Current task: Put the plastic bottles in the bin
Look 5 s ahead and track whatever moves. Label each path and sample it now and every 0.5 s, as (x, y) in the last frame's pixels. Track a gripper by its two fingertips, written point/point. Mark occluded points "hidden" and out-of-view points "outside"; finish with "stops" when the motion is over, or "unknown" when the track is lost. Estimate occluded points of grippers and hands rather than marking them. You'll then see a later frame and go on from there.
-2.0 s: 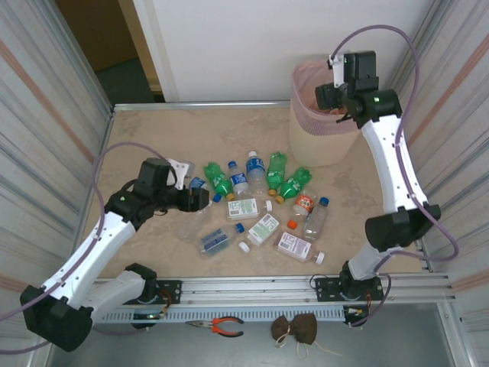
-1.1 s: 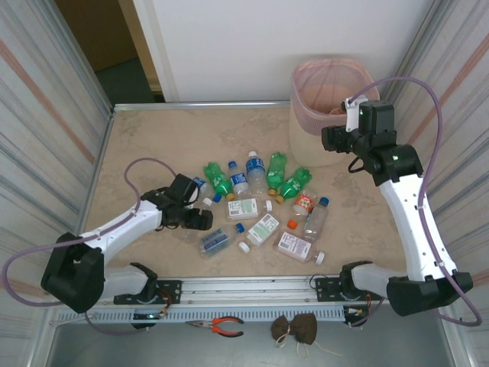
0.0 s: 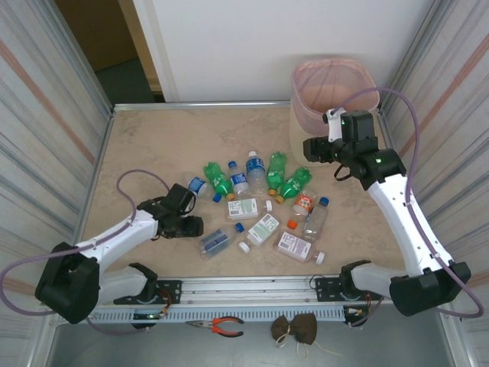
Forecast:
clear unlabelled bottle with white cap: hidden (199, 186) (211, 172) (215, 170) (220, 167) (243, 152) (300, 100) (320, 92) (324, 97) (325, 106) (325, 113)
robot's left gripper: (183, 230)/(199, 230) (193, 203)/(207, 205) (214, 189)/(223, 197) (221, 186)/(227, 195) (219, 183)/(228, 195) (212, 180)/(224, 196) (212, 180)/(224, 195) (211, 180)/(224, 194) (208, 182)/(222, 195) stops
robot's right gripper: (308, 145)/(331, 140) (272, 154)/(291, 149) (230, 156)/(244, 149) (217, 149)/(226, 144) (218, 148)/(223, 145) (256, 121)/(262, 120) (326, 61)/(333, 62) (331, 56)/(339, 56) (325, 81)/(332, 82) (321, 99)/(333, 102) (329, 86)/(346, 89)

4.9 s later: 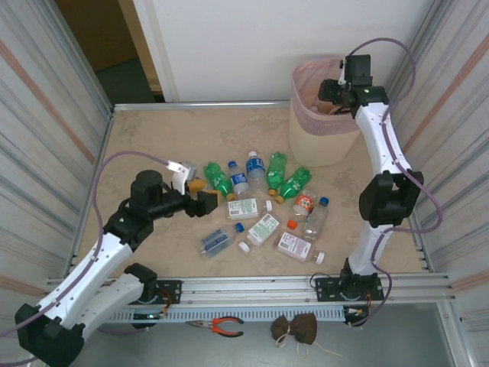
Pepsi bottle with blue label and cap: (199, 187) (199, 187) (199, 187) (199, 187) (198, 187) (195, 183) (193, 168) (200, 157) (214, 160) (219, 164) (218, 165)
robot's left gripper: (207, 184)/(221, 195) (199, 185)/(217, 188) (176, 187)/(193, 174) (180, 188)/(197, 171) (185, 192)/(198, 178) (184, 189)/(193, 176) (180, 165)/(191, 154) (189, 143)/(198, 140) (215, 145)/(219, 153) (224, 149)/(225, 163) (222, 149)/(223, 164)
robot's right gripper: (325, 91)/(342, 94) (345, 74)/(366, 77) (355, 101)/(377, 104) (354, 124)/(376, 127) (356, 130)/(378, 133) (357, 133)/(379, 136) (330, 136)/(349, 137) (267, 146)/(282, 139) (228, 167)/(240, 152) (216, 179)/(224, 162) (214, 177)/(219, 164)

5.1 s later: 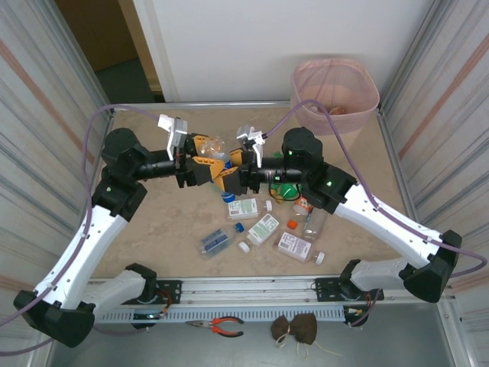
Pepsi bottle with blue label and cap: (219, 164) (239, 142) (304, 88) (327, 73) (324, 76) (324, 90) (324, 94) (324, 99) stops
robot's left gripper: (222, 148)/(223, 164) (208, 141)/(217, 163) (206, 142)/(216, 163) (206, 145)/(216, 164) (204, 147)/(216, 163) (200, 148)/(214, 162) (199, 150)/(213, 162) (197, 161)/(214, 166) (201, 201)/(219, 206) (198, 235)/(223, 247) (202, 242)/(222, 252)
robot's right gripper: (214, 176)/(219, 164) (236, 147)/(244, 138) (304, 82)/(314, 87) (329, 60)/(334, 72) (326, 69)/(329, 82) (323, 83)/(325, 100) (328, 76)/(329, 97) (339, 60)/(344, 83) (353, 96)/(360, 117) (358, 121)/(365, 142) (359, 130)/(366, 150)

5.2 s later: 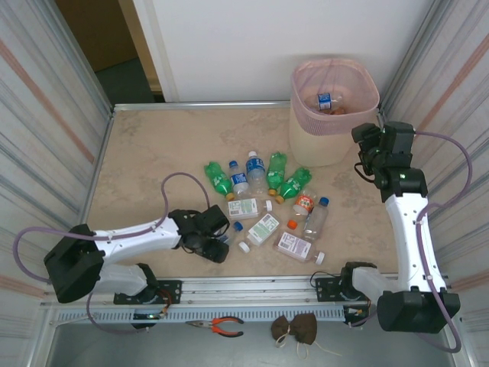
square bluish bottle with blue cap: (219, 239) (222, 234) (225, 228) (239, 216) (258, 203) (261, 203) (262, 197) (280, 160) (319, 106) (334, 100) (340, 101)
robot's left gripper: (203, 246)/(221, 255) (207, 254)/(220, 261) (206, 248)/(218, 255) (233, 227)/(242, 236) (257, 211)/(260, 226) (261, 211)/(262, 226) (257, 204)/(260, 227) (230, 191)/(240, 218) (228, 194)/(239, 218) (230, 195)/(241, 218) (229, 194)/(242, 214)
robot's right gripper: (359, 132)/(366, 153) (357, 140)/(364, 160) (356, 139)/(363, 159) (312, 136)/(323, 140) (277, 171)/(282, 155) (270, 182)/(271, 172) (269, 179)/(270, 171) (292, 123)/(299, 118) (345, 60)/(354, 61) (346, 58)/(355, 58) (339, 85)/(347, 84)

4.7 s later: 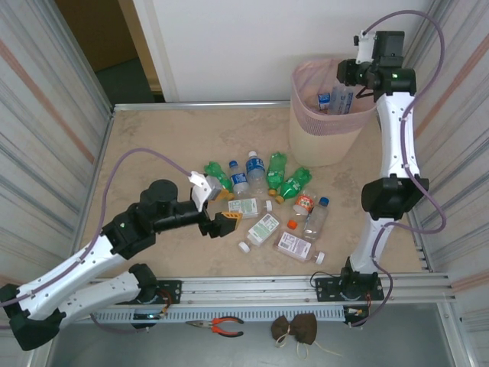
square bluish bottle with blue cap: (342, 97) (339, 104) (336, 110) (331, 115) stops
green bottle with yellow cap: (219, 180) (219, 180) (219, 180) (219, 180) (219, 180) (219, 180) (219, 180) (217, 180) (216, 180) (210, 169) (209, 158)
robot's left gripper: (229, 194)/(241, 216) (230, 194)/(243, 214) (229, 195)/(242, 214) (232, 201)/(245, 217) (223, 190)/(243, 198) (200, 178)/(223, 173) (200, 170)/(221, 160) (206, 178)/(222, 167) (206, 178)/(218, 169) (199, 161)/(211, 152) (201, 141)/(212, 140)
robot's right gripper: (342, 70)/(351, 70) (336, 93)/(344, 92) (327, 105)/(339, 104) (335, 87)/(349, 86) (344, 94)/(360, 93) (342, 128)/(359, 128) (337, 138)/(355, 137) (339, 138)/(358, 138) (341, 138)/(359, 138) (333, 138)/(351, 137) (291, 146)/(305, 140)

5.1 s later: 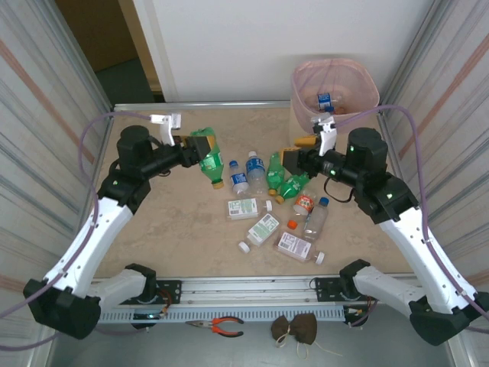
green bottle with yellow cap: (209, 156) (215, 161) (219, 156) (224, 152) (239, 140) (292, 101) (322, 78) (326, 81) (318, 100) (315, 107) (316, 108)
robot's left gripper: (203, 139)/(213, 140) (212, 140)/(217, 151) (222, 140)/(225, 154) (224, 133)/(229, 146) (222, 127)/(232, 146) (213, 126)/(225, 145) (212, 132)/(225, 149) (212, 135)/(225, 151) (213, 138)/(227, 151) (219, 146)/(233, 154) (223, 157)/(238, 158)
robot's right gripper: (281, 150)/(295, 142) (240, 171)/(250, 155) (220, 168)/(232, 148) (214, 163)/(224, 149) (222, 153)/(231, 142) (283, 102)/(295, 99) (323, 65)/(338, 66) (315, 89)/(329, 89) (307, 113)/(319, 113) (305, 117)/(320, 117) (311, 100)/(329, 98)

